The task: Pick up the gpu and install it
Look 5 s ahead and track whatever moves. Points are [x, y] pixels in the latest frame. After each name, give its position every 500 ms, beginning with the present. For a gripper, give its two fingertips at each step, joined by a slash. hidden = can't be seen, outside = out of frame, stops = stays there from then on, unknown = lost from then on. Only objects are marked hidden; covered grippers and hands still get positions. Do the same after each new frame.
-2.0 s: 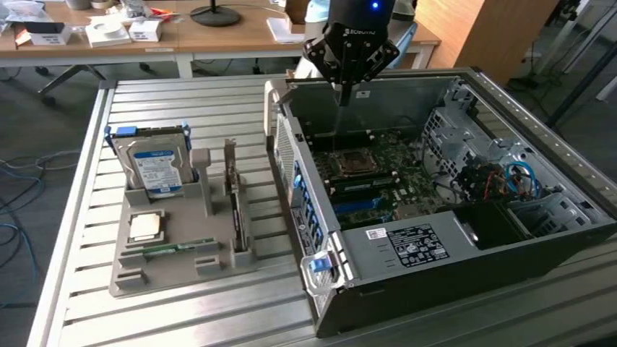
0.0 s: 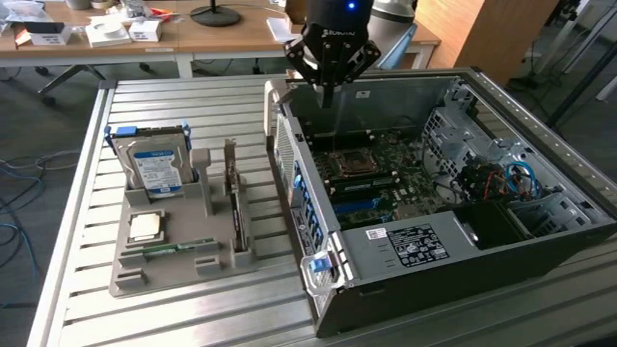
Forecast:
gripper: [325, 104]/[324, 104] [317, 104]/[317, 104] [309, 106]/[308, 106] [300, 107]/[300, 107] [291, 108]/[290, 108] [281, 109]/[281, 109] [270, 111]/[269, 111] [258, 112]/[257, 112] [247, 114]/[246, 114] [237, 115]/[237, 115] [233, 116]/[233, 116]

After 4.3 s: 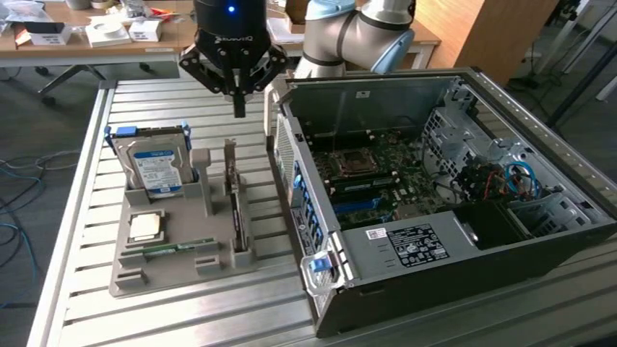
gripper: [241, 115]/[240, 115] [234, 116]/[233, 116] [233, 116]/[233, 116] [233, 117]/[233, 117] [234, 120]/[234, 120] [235, 125]/[234, 125] [236, 130]/[235, 130] [237, 135]/[236, 135] [237, 139]/[237, 139] [234, 142]/[233, 142] [233, 143]/[232, 143]

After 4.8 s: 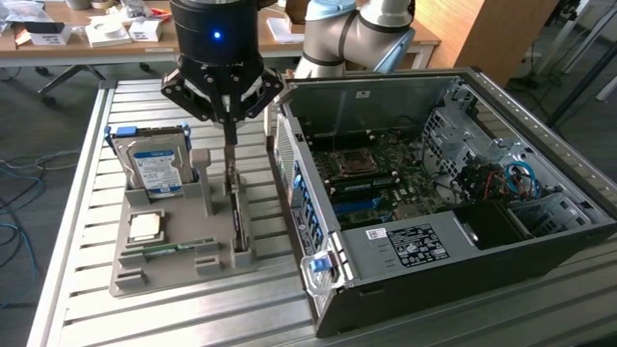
gripper: [232, 142]/[232, 142] [233, 146]/[232, 146] [233, 146]/[233, 146] [233, 146]/[233, 146] [233, 146]/[233, 146] [236, 146]/[230, 147] [243, 145]/[222, 147] [250, 144]/[215, 147] [250, 145]/[215, 148] [251, 150]/[216, 153] [251, 155]/[217, 158]

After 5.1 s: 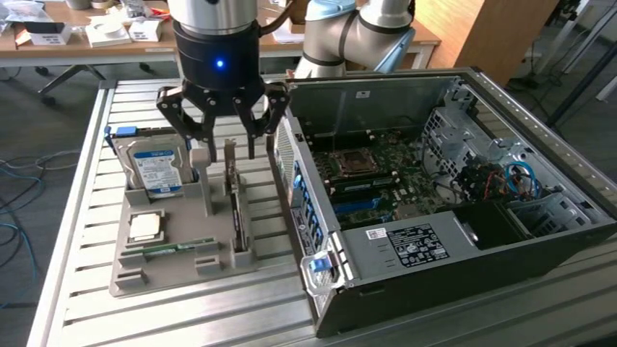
gripper: [251, 156]/[217, 159] [251, 161]/[218, 164] [251, 165]/[219, 168] [252, 170]/[219, 173] [252, 174]/[220, 177] [252, 178]/[221, 181] [252, 182]/[221, 185] [253, 186]/[222, 189] [253, 190]/[223, 193] [253, 194]/[223, 197] [253, 198]/[224, 201]

